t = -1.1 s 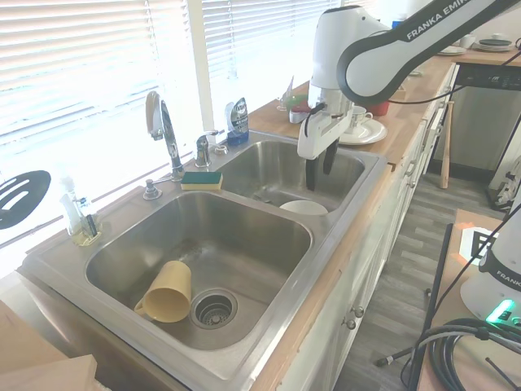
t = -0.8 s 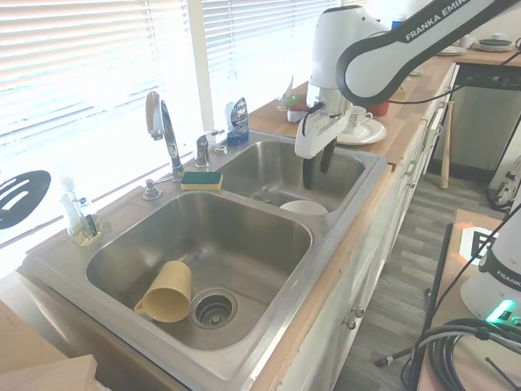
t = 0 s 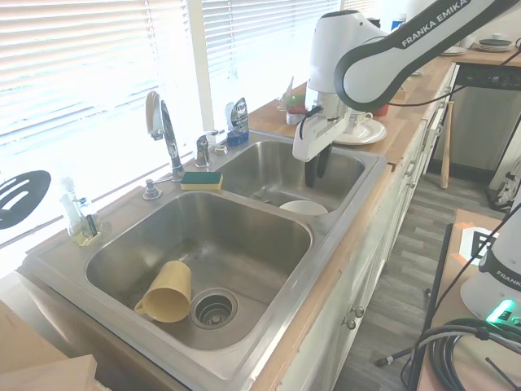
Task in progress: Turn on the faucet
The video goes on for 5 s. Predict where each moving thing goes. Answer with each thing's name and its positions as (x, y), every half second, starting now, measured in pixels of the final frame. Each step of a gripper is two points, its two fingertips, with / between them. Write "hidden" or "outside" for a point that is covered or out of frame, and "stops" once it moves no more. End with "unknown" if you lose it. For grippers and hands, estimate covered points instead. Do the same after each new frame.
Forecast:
gripper: (322, 177)/(312, 187) (312, 178)/(308, 181) (271, 169)/(271, 169) (228, 158)/(228, 158) (215, 145)/(215, 145) (212, 142)/(212, 142) (242, 157)/(242, 157) (261, 156)/(261, 156) (251, 153)/(251, 153) (226, 149)/(226, 149) (210, 138)/(210, 138)

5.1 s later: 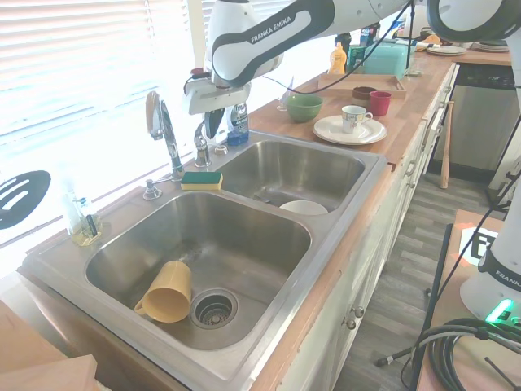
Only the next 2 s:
gripper: (208, 137)/(208, 137) (198, 130)/(198, 130) (219, 150)/(219, 150) (249, 157)/(249, 157) (293, 167)/(293, 167)

